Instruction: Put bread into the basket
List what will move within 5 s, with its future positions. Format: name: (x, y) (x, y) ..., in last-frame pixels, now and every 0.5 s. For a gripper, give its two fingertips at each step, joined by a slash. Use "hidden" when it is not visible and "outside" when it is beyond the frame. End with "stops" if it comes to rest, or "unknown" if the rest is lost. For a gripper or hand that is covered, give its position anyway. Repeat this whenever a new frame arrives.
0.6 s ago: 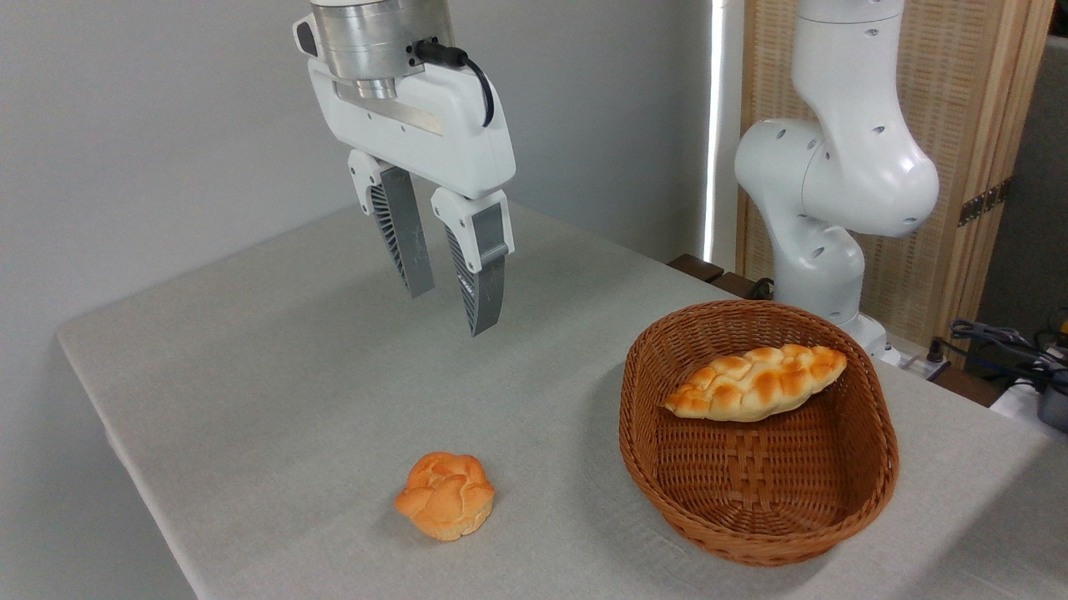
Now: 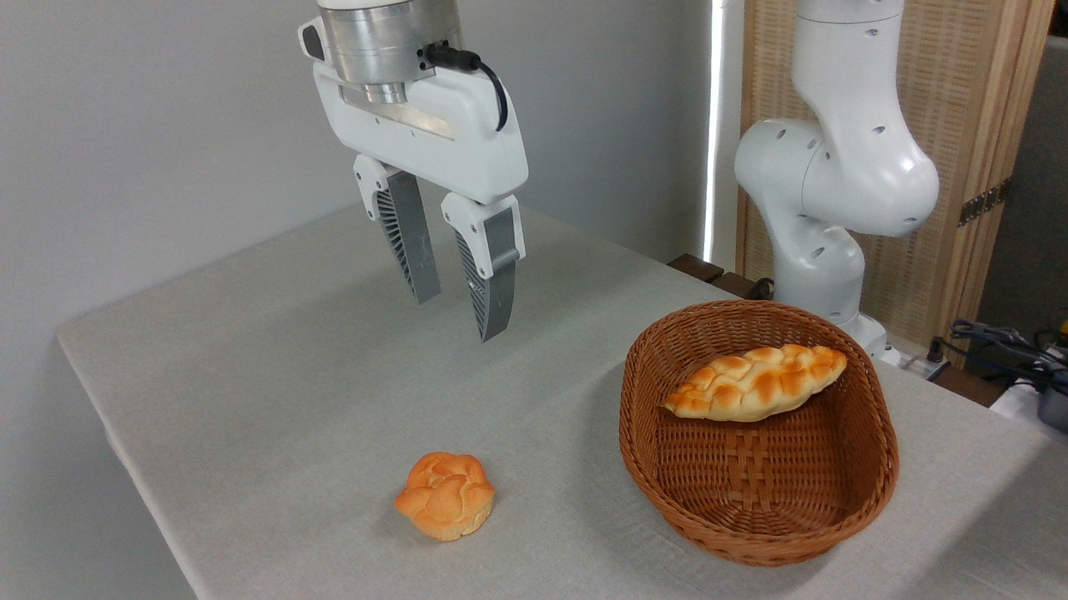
round knotted bread roll: (446, 495) (446, 495) (446, 495) (444, 493) (446, 495) (446, 494) (479, 453) (600, 401) (740, 419) (743, 432) (763, 468)
white gripper with grey fingers: (427, 300)/(491, 338) (426, 369)/(486, 411) (426, 438)/(482, 484) (425, 467)/(476, 512) (431, 472)/(474, 510) (437, 474)/(469, 501) (479, 438)/(494, 448) (599, 386)/(613, 398) (741, 404)/(754, 419) (737, 410)/(752, 434) (694, 389)/(728, 442)

